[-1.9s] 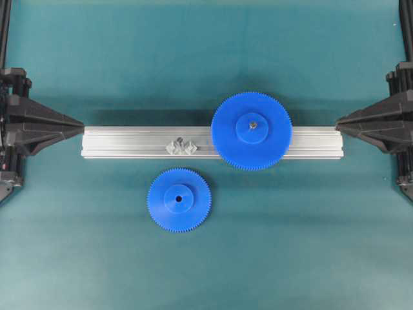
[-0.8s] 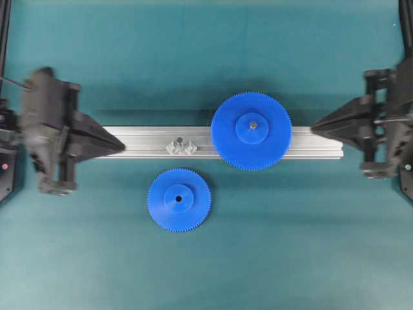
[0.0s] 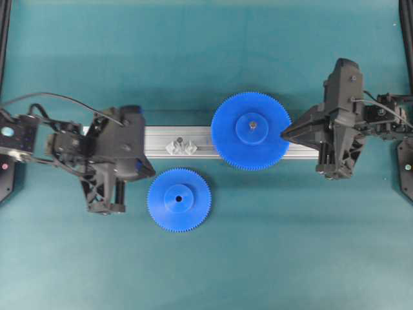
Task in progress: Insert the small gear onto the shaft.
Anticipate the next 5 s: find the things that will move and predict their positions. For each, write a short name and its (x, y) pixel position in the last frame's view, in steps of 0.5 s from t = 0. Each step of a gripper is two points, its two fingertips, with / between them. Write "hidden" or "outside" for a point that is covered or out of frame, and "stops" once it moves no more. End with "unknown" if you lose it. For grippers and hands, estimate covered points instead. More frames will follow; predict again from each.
small blue gear: (179, 200) (179, 200) (179, 200) (179, 200) (179, 200) (179, 200) (179, 200) (177, 199) (180, 177) (183, 153) (182, 143)
robot's left gripper: (162, 171)/(162, 179) (175, 161)/(172, 205) (188, 174)/(185, 216) (192, 178)/(190, 219) (190, 181)/(189, 221) (191, 181)/(190, 221) (192, 185)/(191, 218) (187, 184)/(185, 217) (195, 168)/(193, 204) (194, 119)/(195, 155) (194, 126)/(195, 160)
robot's right gripper: (285, 133)/(286, 128) (280, 130)/(280, 126) (280, 131)/(281, 127) (282, 133)/(283, 128) (284, 134)/(284, 130) (284, 134)/(284, 130) (285, 134)/(285, 129) (289, 134)/(290, 130) (293, 134)/(293, 129) (293, 132)/(293, 127) (303, 129)/(303, 125)

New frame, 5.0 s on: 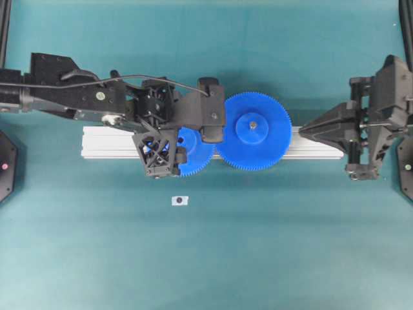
robot's left gripper: (194, 126)/(195, 160) (187, 122)/(189, 155) (174, 123)/(176, 156) (184, 124)/(186, 157) (191, 107)/(193, 148) (186, 100)/(190, 143) (190, 117)/(199, 154) (192, 121)/(202, 156) (173, 87)/(183, 130) (140, 91)/(142, 139) (137, 118)/(135, 165)
robot's right gripper: (303, 129)/(304, 125) (312, 129)/(313, 124) (319, 129)/(320, 124) (328, 128)/(328, 123) (346, 118)/(347, 114) (348, 117)/(349, 112) (348, 117)/(349, 112) (349, 117)/(349, 112) (349, 117)/(350, 112) (351, 118)/(352, 113) (356, 117)/(357, 112)

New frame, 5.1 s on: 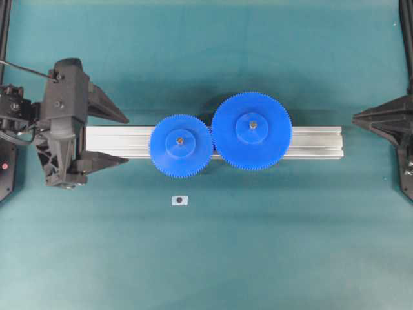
robot's left gripper: (135, 120)/(133, 167) (129, 121)/(126, 167) (121, 121)/(118, 168) (115, 121)/(111, 167) (104, 119)/(100, 166) (103, 120)/(99, 166) (102, 119)/(98, 166) (100, 119)/(96, 166) stops
robot's right gripper: (359, 118)/(359, 113) (359, 124)/(359, 119) (357, 132)/(358, 127) (357, 140)/(357, 135) stops

